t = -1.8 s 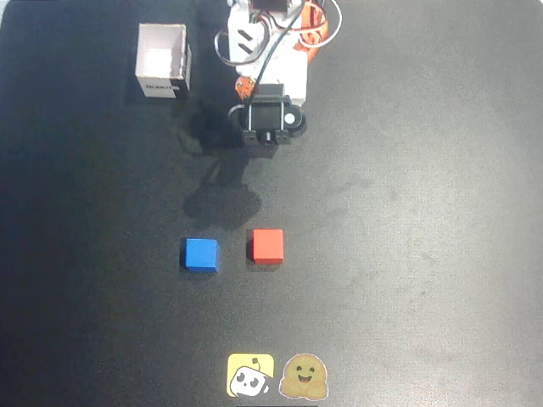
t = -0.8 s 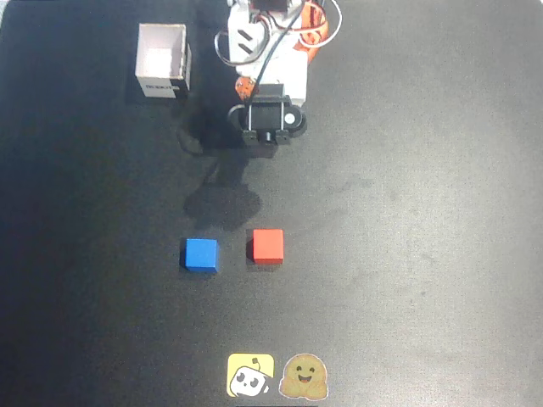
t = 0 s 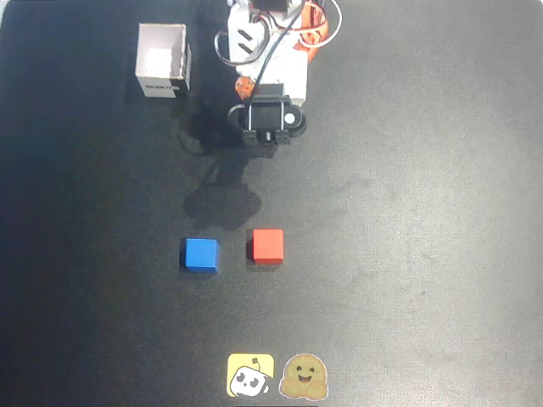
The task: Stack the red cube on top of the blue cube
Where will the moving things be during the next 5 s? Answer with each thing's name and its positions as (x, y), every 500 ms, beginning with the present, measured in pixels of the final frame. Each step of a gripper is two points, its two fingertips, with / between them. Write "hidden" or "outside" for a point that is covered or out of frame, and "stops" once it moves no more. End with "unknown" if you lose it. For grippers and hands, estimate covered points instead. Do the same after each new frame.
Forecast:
red cube: (268, 246) (268, 246) (268, 246) (268, 246) (268, 246) (268, 246) (268, 246) (268, 244) hidden (225, 196) (216, 201)
gripper: (270, 139)/(270, 139) (267, 144)/(267, 144) (264, 180)/(264, 179) (262, 221)/(263, 215) (278, 246)/(281, 228) (283, 255)/(287, 225) (285, 260)/(289, 233) (284, 256)/(287, 240) (264, 234)/(268, 217) (241, 215)/(248, 198) (227, 212)/(234, 195)

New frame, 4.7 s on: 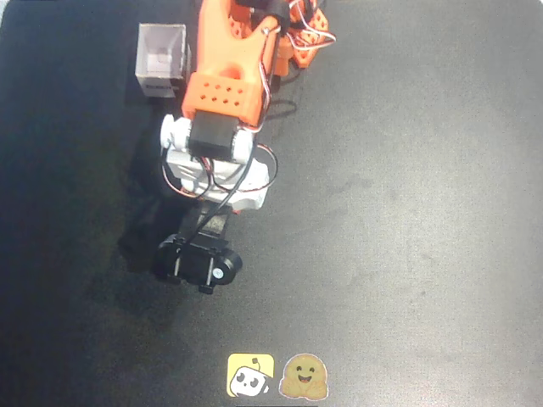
red cube: (225, 196) (210, 205) hidden hidden hidden hidden hidden hidden hidden hidden hidden
gripper: (232, 208)/(239, 191) (215, 219)/(223, 202) (203, 235)/(213, 218) (201, 245)/(212, 228) (201, 250)/(209, 232) (205, 251)/(210, 233) (209, 245)/(211, 227) (208, 237)/(211, 218) (198, 247)/(202, 228) (204, 269)/(207, 251) (206, 270)/(208, 251)

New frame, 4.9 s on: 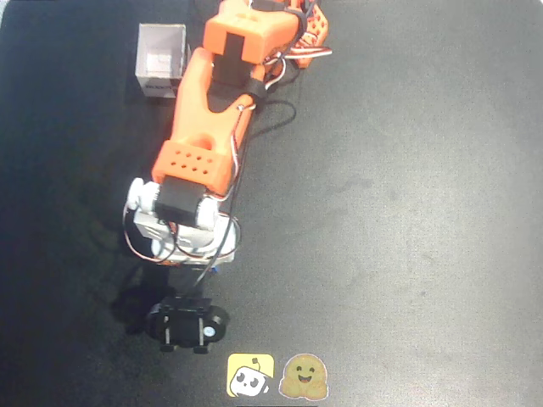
gripper: (204, 270)/(207, 251) (207, 270)/(210, 251) (212, 270)/(215, 252) (211, 269)/(214, 251) (205, 268)/(208, 249) (205, 268)/(209, 246) (210, 268)/(215, 241) (212, 259)/(212, 255) (267, 232)/(267, 231) (271, 187)/(271, 187) (273, 165)/(273, 165)

